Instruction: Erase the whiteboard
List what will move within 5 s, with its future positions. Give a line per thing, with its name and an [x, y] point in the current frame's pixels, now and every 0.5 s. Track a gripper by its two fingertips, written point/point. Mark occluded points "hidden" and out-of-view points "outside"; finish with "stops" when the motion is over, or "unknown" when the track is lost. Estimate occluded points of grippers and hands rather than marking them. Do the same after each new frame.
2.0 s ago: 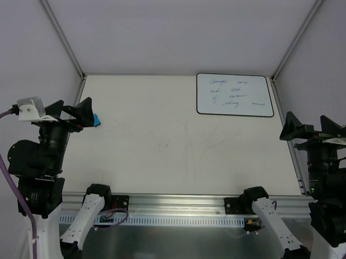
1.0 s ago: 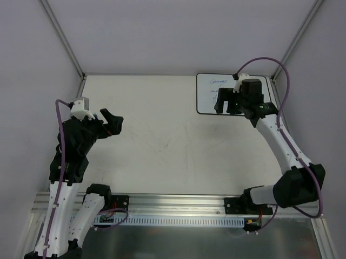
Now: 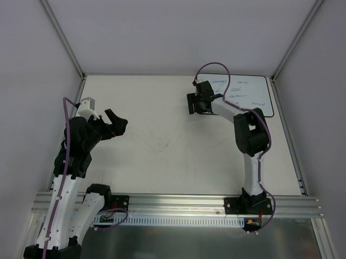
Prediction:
black-framed whiteboard: [234, 95] [233, 96] [224, 101] [216, 107] [215, 107] [213, 109] [196, 123] [185, 137] [185, 137] [184, 136] [178, 134]
robot's left gripper: [109, 123]/[126, 120] [110, 124]/[128, 121] [108, 125]/[126, 122] [109, 126]/[126, 123] [109, 126]/[126, 123] [109, 127]/[126, 124] [109, 128]/[126, 125] [108, 128]/[125, 124] [109, 129]/[127, 124] [108, 129]/[126, 124] [107, 131]/[124, 124]
robot's right gripper: [191, 111]/[203, 110] [193, 114]/[199, 113] [176, 131]/[181, 130] [162, 157]/[169, 152] [176, 123]/[184, 120] [176, 126]/[181, 123] [155, 154]/[159, 150] [172, 140]/[179, 136] [234, 145]/[241, 149] [234, 144]/[238, 147] [229, 140]/[232, 141]

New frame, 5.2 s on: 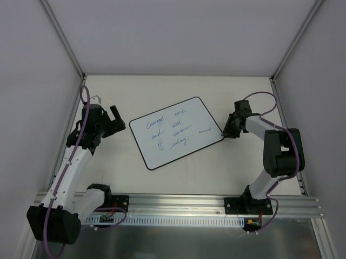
blue bone-shaped eraser: hidden hidden [95, 120] [95, 120] [94, 120] [94, 121] [95, 121] [113, 120] [138, 118] stops
robot's left gripper: [106, 130]/[123, 123] [89, 126]/[104, 116] [87, 121]/[98, 115] [90, 123]/[98, 119] [89, 120]/[97, 116] [91, 119]/[96, 117] [92, 121]/[97, 119] [108, 118]/[113, 116] [139, 118]/[144, 117] stops

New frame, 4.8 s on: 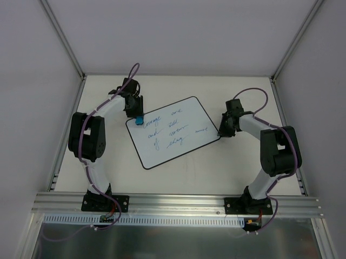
black-framed whiteboard: [172, 133] [168, 132] [166, 131] [164, 130] [162, 131] stops
blue bone-shaped eraser: [139, 118] [139, 119] [142, 118] [164, 117] [131, 120] [145, 125] [144, 130] [139, 134] [148, 141] [137, 144] [165, 144]
robot's left gripper: [138, 117]/[143, 116] [137, 118]/[142, 117] [137, 120]/[142, 119] [164, 116]/[168, 117] [129, 120]/[133, 119] [143, 125]/[147, 124] [139, 131]/[144, 130] [138, 133]/[142, 133] [146, 141]/[150, 140] [135, 144]/[140, 144] [164, 142]/[168, 143]
robot's right gripper: [219, 135]/[221, 135] [217, 135]/[217, 135] [216, 136]/[216, 136] [213, 137]/[213, 137] [210, 138]/[210, 138] stops

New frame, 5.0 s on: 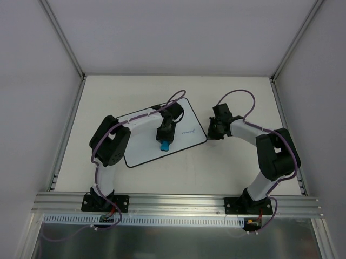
black-framed whiteboard: [161, 132] [159, 131] [161, 129] [161, 129] [161, 128] [161, 127] [160, 127] [157, 132] [152, 133] stops
blue bone-shaped eraser: [165, 144] [140, 132] [170, 128] [166, 133] [150, 128] [176, 128] [179, 131] [170, 144] [156, 128] [154, 120] [155, 118]
robot's left gripper: [164, 142]/[168, 143] [138, 132]/[143, 131] [169, 128]/[174, 129] [159, 131]/[163, 131] [145, 122]/[150, 123] [171, 121]/[175, 123] [178, 130]/[182, 132] [168, 143]/[172, 145] [154, 128]/[159, 129] [152, 116]/[157, 117] [152, 117]/[157, 118]
robot's right gripper: [208, 138]/[208, 138] [207, 138]/[207, 138] [207, 138]/[207, 138] [207, 138]/[207, 138] [206, 138]/[206, 138] [206, 138]/[206, 138] [205, 139]/[205, 139] [203, 149]/[203, 149] [203, 142]/[206, 143] [195, 134]/[199, 134] [190, 130]/[192, 130]

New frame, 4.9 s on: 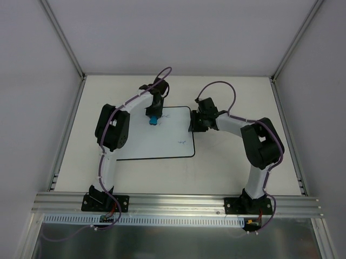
black-framed whiteboard: [152, 133] [150, 132] [148, 132] [147, 132] [146, 132] [146, 132] [145, 133] [145, 133] [145, 134] stops
blue bone-shaped eraser: [154, 118] [160, 118] [167, 120] [163, 116] [171, 117] [151, 121] [162, 130] [173, 137] [177, 140] [171, 141] [170, 142]
robot's left gripper: [153, 117]/[157, 118] [159, 118]/[164, 119] [164, 119]/[168, 120] [151, 112]/[156, 112] [171, 117]/[175, 118] [147, 120]/[152, 121] [160, 129]/[164, 130] [171, 135]/[176, 136] [175, 140]/[180, 141] [168, 140]/[172, 140] [169, 141]/[173, 142]
robot's right gripper: [189, 130]/[193, 130] [191, 129]/[191, 129] [188, 129]/[188, 129] [187, 129]/[187, 129] [187, 129]/[187, 129] [187, 130]/[187, 130] [187, 130]/[187, 130] stops

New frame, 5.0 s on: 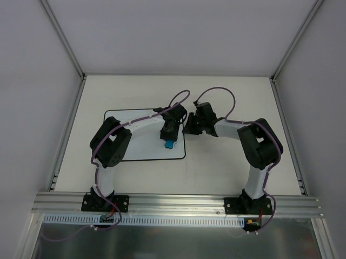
blue bone-shaped eraser: [170, 142] [170, 143] [177, 148] [168, 149] [148, 144] [135, 135] [179, 137] [203, 152] stops
robot's left gripper: [169, 141]/[173, 142] [169, 141]/[173, 142] [176, 147]/[181, 148] [169, 148]/[174, 149] [148, 142]/[153, 142] [133, 134]/[138, 133] [178, 129]/[182, 130] [202, 148]/[206, 151] [193, 141]/[210, 150] [119, 77]/[144, 78] [30, 90]/[63, 84]
robot's right gripper: [183, 131]/[185, 132] [183, 127]/[184, 127] [184, 127]/[184, 127] [183, 127]/[183, 127] [183, 127]/[183, 127] [191, 127]/[204, 129] [220, 120]/[240, 122] [244, 135]/[267, 139] [251, 140]/[275, 143] [269, 119]/[298, 122] [283, 110]/[315, 114]

